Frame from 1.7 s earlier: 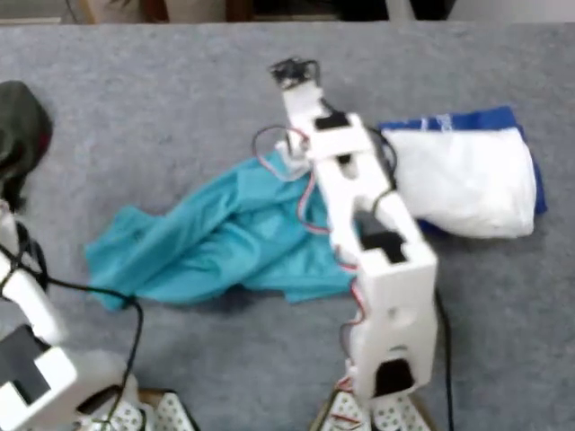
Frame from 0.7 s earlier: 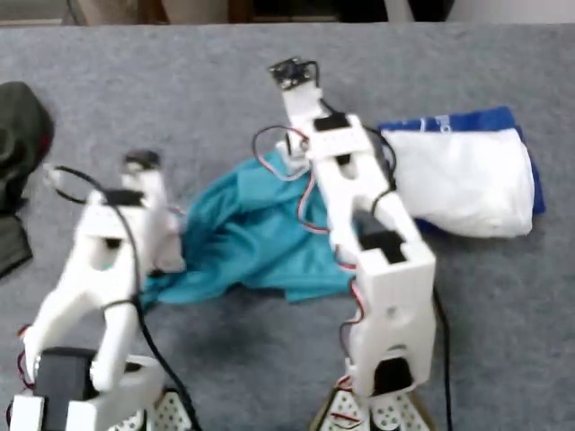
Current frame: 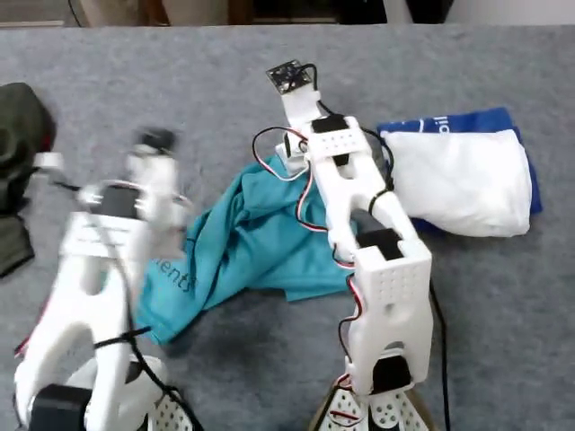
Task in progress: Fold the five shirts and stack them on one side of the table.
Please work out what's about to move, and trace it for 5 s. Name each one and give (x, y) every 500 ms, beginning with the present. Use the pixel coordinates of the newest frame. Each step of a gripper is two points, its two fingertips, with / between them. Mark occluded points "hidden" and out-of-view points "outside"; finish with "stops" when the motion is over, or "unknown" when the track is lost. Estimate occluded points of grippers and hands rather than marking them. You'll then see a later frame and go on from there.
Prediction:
teal printed T-shirt: (253, 244) (250, 245) (247, 245) (243, 246) (234, 228) (226, 210) (220, 205) stops
left gripper: (172, 250)/(168, 246) (155, 261)/(152, 256) (138, 272)/(136, 266) (121, 283)/(120, 276) (122, 231)/(120, 225) (122, 179)/(120, 174) (105, 168)/(101, 159) (101, 181)/(94, 171) (108, 203)/(97, 194) (115, 224)/(101, 217) (112, 222)/(100, 217)

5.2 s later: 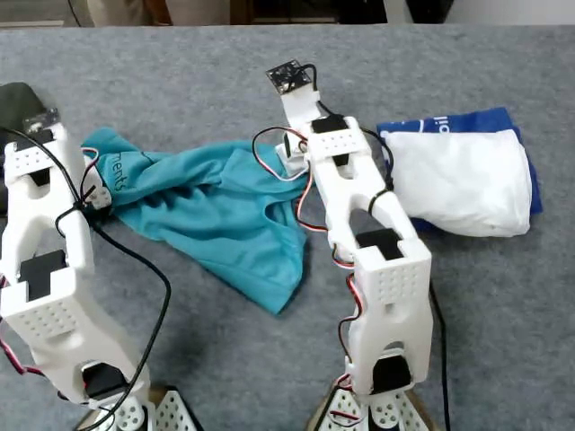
teal printed T-shirt: (217, 204) (216, 204) (215, 204) (215, 204) (217, 204) (216, 201) (206, 177) (271, 120) (293, 225) (247, 208) (217, 183)
left gripper: (111, 221)/(100, 216) (111, 224)/(99, 220) (107, 226)/(97, 223) (104, 227)/(100, 223) (115, 225)/(110, 221) (89, 190)/(84, 187) (52, 147)/(49, 144) (5, 101)/(2, 98) (13, 197)/(8, 192) (53, 165)/(49, 161) (70, 125)/(67, 121)
right gripper: (303, 181)/(308, 179) (303, 181)/(308, 179) (303, 181)/(308, 179) (303, 181)/(308, 179) (303, 181)/(308, 179) (303, 181)/(308, 179) (323, 108)/(328, 105) (490, 4)/(496, 2) (541, 169)/(546, 167) (398, 60)/(403, 57) (318, 17)/(324, 15)

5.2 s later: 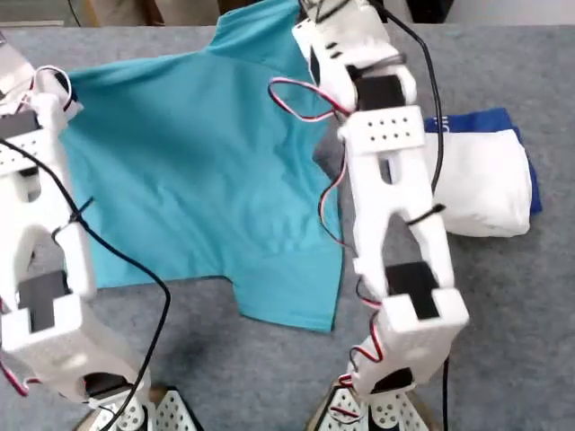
teal printed T-shirt: (208, 171) (217, 220) (217, 228) (217, 235) stops
left gripper: (71, 107)/(67, 103) (97, 165)/(93, 162) (99, 217)/(95, 214) (100, 260)/(95, 256) (95, 266)/(91, 262) (110, 280)/(95, 282) (111, 264)/(95, 264) (107, 239)/(93, 235) (103, 223)/(92, 218) (100, 221)/(91, 217) (97, 221)/(89, 217)
right gripper: (304, 18)/(309, 15) (303, 118)/(307, 114) (309, 204)/(313, 200) (314, 278)/(317, 273) (311, 298)/(314, 293) (307, 306)/(315, 294) (305, 263)/(314, 251) (302, 209)/(312, 198) (307, 171)/(316, 164) (310, 165)/(317, 160) (295, 173)/(302, 168)

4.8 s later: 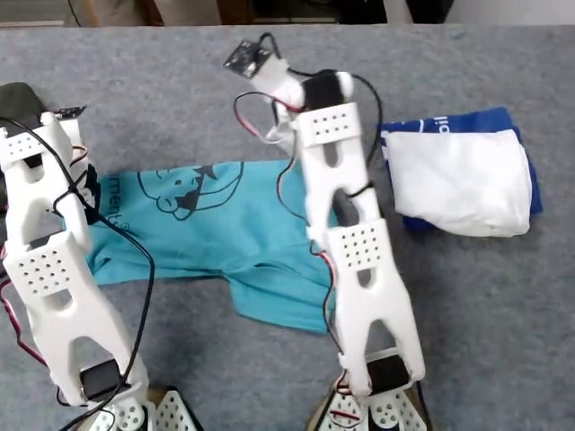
left gripper: (97, 221)/(89, 217) (95, 220)/(87, 216) (89, 221)/(80, 218) (95, 246)/(86, 243) (75, 252)/(66, 249) (55, 259)/(47, 256) (64, 296)/(56, 296) (67, 305)/(59, 307) stops
right gripper: (298, 166)/(305, 161) (296, 178)/(303, 172) (312, 168)/(319, 163) (305, 180)/(312, 175) (313, 191)/(320, 185) (322, 201)/(329, 196) (292, 248)/(299, 242) (274, 274)/(281, 267) (265, 316)/(270, 309) (269, 306)/(273, 298) (273, 303)/(278, 293)

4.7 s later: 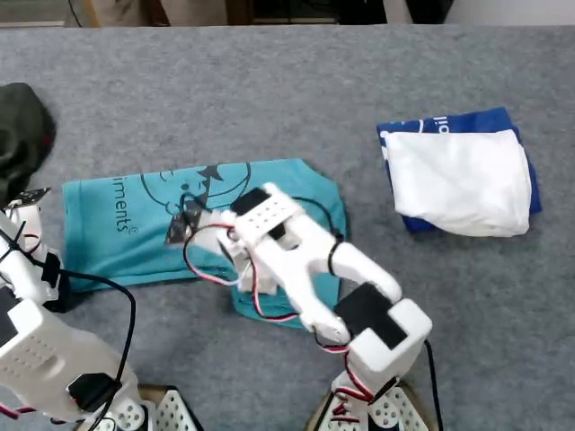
teal printed T-shirt: (214, 236) (214, 237) (214, 237) (214, 237) (214, 237) (214, 237) (214, 239) (211, 233) (204, 225) stops
right gripper: (271, 295)/(276, 288) (274, 308)/(279, 297) (276, 320)/(282, 305) (278, 328)/(284, 310) (275, 336)/(282, 315) (273, 333)/(278, 315) (272, 329)/(275, 321) (273, 292)/(276, 287) (259, 247)/(263, 242) (259, 238)/(263, 232) (267, 245)/(272, 238)

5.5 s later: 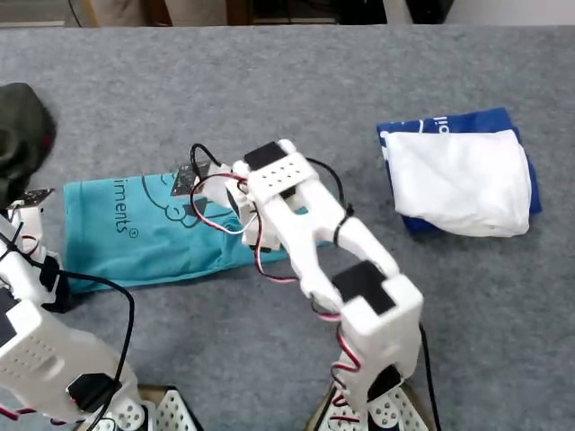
teal printed T-shirt: (202, 224) (199, 220) (199, 221) (199, 221) (199, 221) (199, 221) (203, 221) (234, 220) (248, 216) (261, 212) (269, 210)
left gripper: (67, 305)/(59, 307) (67, 305)/(59, 307) (67, 305)/(59, 307) (60, 264)/(42, 267) (88, 244)/(59, 250) (95, 247)/(70, 251) (93, 248)/(88, 247) (177, 227)/(172, 225) (229, 216)/(223, 214) (281, 206)/(275, 203) (312, 199)/(306, 197)
right gripper: (276, 252)/(281, 243) (284, 211)/(290, 204) (294, 197)/(300, 190) (330, 144)/(336, 139) (332, 145)/(338, 140) (332, 145)/(338, 140) (332, 145)/(338, 140) (358, 145)/(365, 140) (381, 141)/(388, 138) (404, 138)/(411, 135) (418, 136)/(425, 134)

